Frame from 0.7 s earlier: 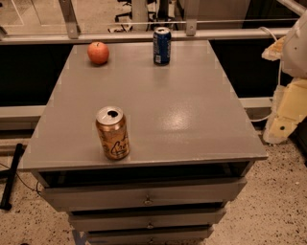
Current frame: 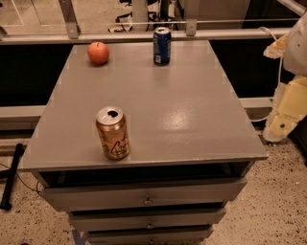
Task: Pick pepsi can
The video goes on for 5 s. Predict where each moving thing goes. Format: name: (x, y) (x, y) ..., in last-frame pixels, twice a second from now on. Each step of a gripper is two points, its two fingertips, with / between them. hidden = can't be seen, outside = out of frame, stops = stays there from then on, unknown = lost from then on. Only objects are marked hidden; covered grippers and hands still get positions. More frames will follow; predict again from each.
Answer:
robot gripper: (270, 139)/(265, 53) (248, 122)/(257, 47) (227, 106)/(248, 40) (216, 97)/(242, 35) (205, 88)/(236, 30) (193, 89)/(228, 39) (181, 85)/(218, 44) (169, 79)/(206, 48) (160, 70)/(197, 46) (153, 62)/(187, 41) (147, 55)/(173, 37)

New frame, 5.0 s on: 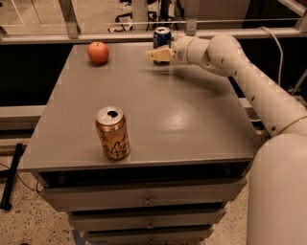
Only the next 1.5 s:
blue pepsi can: (162, 46) (168, 45) (174, 44) (177, 43)
robot gripper: (147, 55)/(173, 37) (155, 53)/(173, 39) (162, 50)/(173, 40) (167, 49)/(173, 42)

